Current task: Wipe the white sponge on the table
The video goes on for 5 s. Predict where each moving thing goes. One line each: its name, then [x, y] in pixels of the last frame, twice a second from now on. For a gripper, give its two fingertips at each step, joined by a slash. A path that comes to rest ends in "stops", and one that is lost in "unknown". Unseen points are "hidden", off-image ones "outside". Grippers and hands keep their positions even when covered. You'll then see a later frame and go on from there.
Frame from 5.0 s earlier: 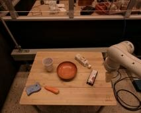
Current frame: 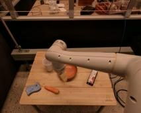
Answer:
robot's right gripper: [66, 82]/[56, 70] [63, 82]/[53, 71] [61, 83]/[50, 72] [58, 84]/[47, 74] [57, 84]/[45, 74] [55, 85]/[44, 75] [53, 85]/[42, 75] [50, 85]/[39, 76] [49, 86]/[37, 77] [47, 86]/[36, 78] [46, 88]/[34, 79]

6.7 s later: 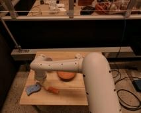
blue-grey sponge: [33, 89] [33, 89] [33, 89] [33, 89] [33, 89] [33, 89] [33, 89] [33, 89] [33, 89] [32, 89] [29, 89]
robot's right gripper: [47, 89]/[36, 82] [47, 89]/[37, 82] [47, 89]/[38, 83] [46, 87]/[43, 84] [48, 87]/[41, 82] [47, 86]/[37, 77] [43, 85]/[33, 76] [39, 86]/[29, 77] [39, 89]/[29, 80] [38, 90]/[28, 82] [35, 89]/[29, 85]

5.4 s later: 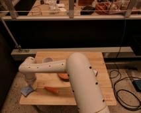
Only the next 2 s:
blue-grey sponge: [28, 89] [30, 91] [33, 94] [35, 93] [40, 92]
robot's right gripper: [35, 90]/[29, 85] [38, 92]/[32, 87] [40, 94]/[35, 89] [41, 94]/[36, 89] [47, 93]/[42, 87]

